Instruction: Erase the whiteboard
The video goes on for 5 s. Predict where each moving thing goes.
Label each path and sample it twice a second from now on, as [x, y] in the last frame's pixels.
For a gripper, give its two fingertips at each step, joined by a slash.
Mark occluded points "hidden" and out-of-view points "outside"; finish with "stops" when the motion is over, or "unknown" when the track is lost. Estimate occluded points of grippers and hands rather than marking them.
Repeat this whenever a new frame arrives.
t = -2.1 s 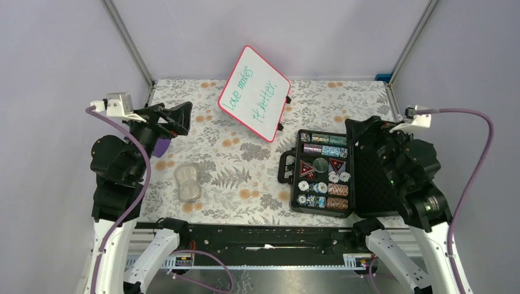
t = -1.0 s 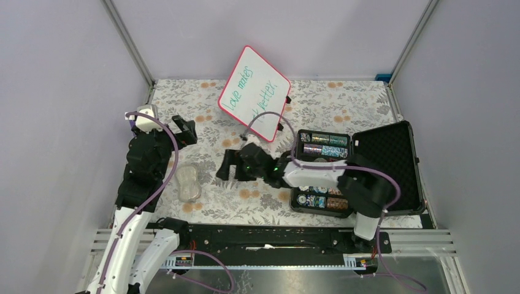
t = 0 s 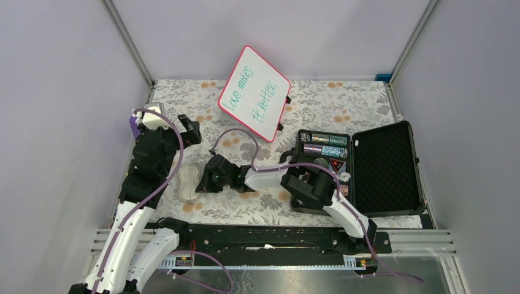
grey oval eraser pad: [190, 182] [227, 181] [257, 180] [265, 179] [265, 179] hidden hidden [278, 130] [273, 99] [267, 102] [266, 106]
robot's left gripper: [171, 127]/[196, 121] [173, 127]/[198, 122] [177, 127]/[202, 123] [177, 127]/[202, 123] [177, 127]/[203, 123] [179, 127]/[204, 123] [191, 126]/[214, 124] [195, 79]/[216, 70] [212, 91]/[230, 84] [212, 98]/[226, 92] [215, 103]/[224, 99]
robot's right gripper: [197, 190]/[198, 190] [243, 185]/[243, 185] [274, 185]/[281, 183] [250, 174]/[270, 169] [251, 183]/[265, 179] [260, 177]/[260, 177] [258, 175]/[258, 175] [270, 136]/[270, 136] [273, 99]/[273, 99] [264, 99]/[264, 99] [264, 105]/[264, 105]

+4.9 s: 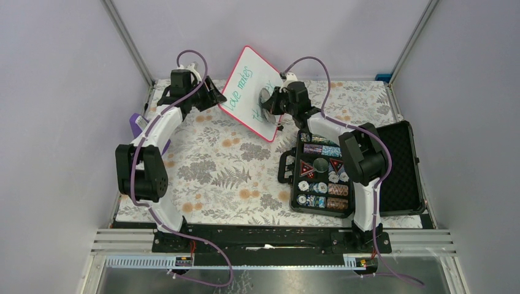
grey oval eraser pad: [266, 106] [264, 106] [255, 106] [247, 100] [235, 95] [252, 98] [243, 91] [247, 96] [249, 99] [239, 100] [242, 105]
robot's right gripper: [264, 105]/[264, 105] [263, 107]/[263, 107] [251, 105]/[251, 105] [247, 103]/[247, 103] [230, 94]/[230, 94] [248, 98]/[248, 98] [238, 91]/[238, 91] [236, 92]/[236, 92] [245, 99]/[245, 99] [228, 102]/[228, 102] [242, 107]/[242, 107]

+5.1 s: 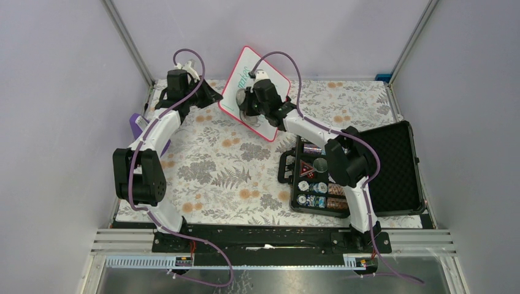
grey oval eraser pad: [245, 107] [243, 108] [240, 109] [237, 108] [235, 104] [242, 106] [241, 107] [239, 105] [229, 101] [233, 106] [225, 102]
robot's right gripper: [241, 108]/[241, 108] [230, 108]/[230, 108] [236, 110]/[236, 110] [231, 109]/[231, 109] [230, 105]/[230, 105] [238, 106]/[238, 106] [237, 108]/[237, 108] [235, 106]/[235, 106] [222, 101]/[222, 101] [231, 108]/[231, 108] [220, 104]/[220, 104]

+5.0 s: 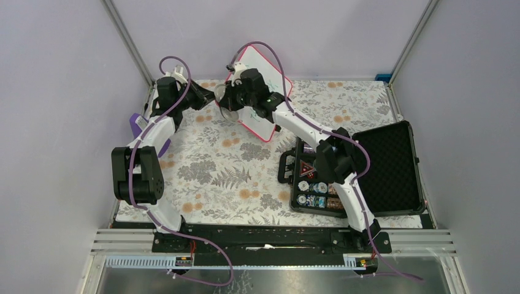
grey oval eraser pad: [225, 102] [231, 100] [237, 98] [245, 105] [273, 121] [259, 114] [272, 121] [248, 112] [260, 117] [255, 109] [262, 110]
robot's right gripper: [220, 104]/[220, 104] [228, 99]/[228, 99] [232, 98]/[232, 98] [241, 104]/[241, 104] [269, 119]/[269, 119] [245, 111]/[245, 111] [268, 117]/[268, 117] [241, 112]/[241, 112] [260, 116]/[260, 116] [236, 103]/[236, 103] [266, 111]/[266, 111]

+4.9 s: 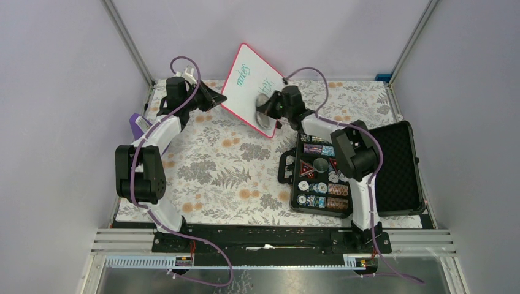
grey oval eraser pad: [262, 111] [261, 106] [266, 108] [267, 107] [254, 99] [275, 105] [274, 102] [273, 101] [256, 89] [282, 102] [262, 91]
robot's right gripper: [258, 109]/[258, 109] [258, 105]/[258, 105] [252, 101]/[252, 101] [263, 104]/[263, 104] [252, 99]/[252, 99] [267, 102]/[267, 102] [256, 93]/[256, 93] [272, 101]/[272, 101] [250, 87]/[250, 87] [280, 101]/[280, 101] [257, 88]/[257, 88]

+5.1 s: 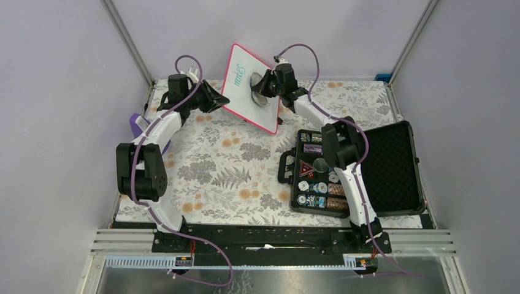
grey oval eraser pad: [258, 89] [262, 92] [255, 80] [265, 88] [273, 92] [260, 82] [275, 87] [265, 80] [276, 86] [259, 79] [267, 80]
robot's right gripper: [255, 88]/[255, 88] [257, 91]/[257, 91] [251, 77]/[251, 77] [264, 89]/[264, 89] [269, 90]/[269, 90] [258, 80]/[258, 80] [271, 84]/[271, 84] [259, 78]/[259, 78] [275, 84]/[275, 84] [254, 78]/[254, 78] [262, 78]/[262, 78]

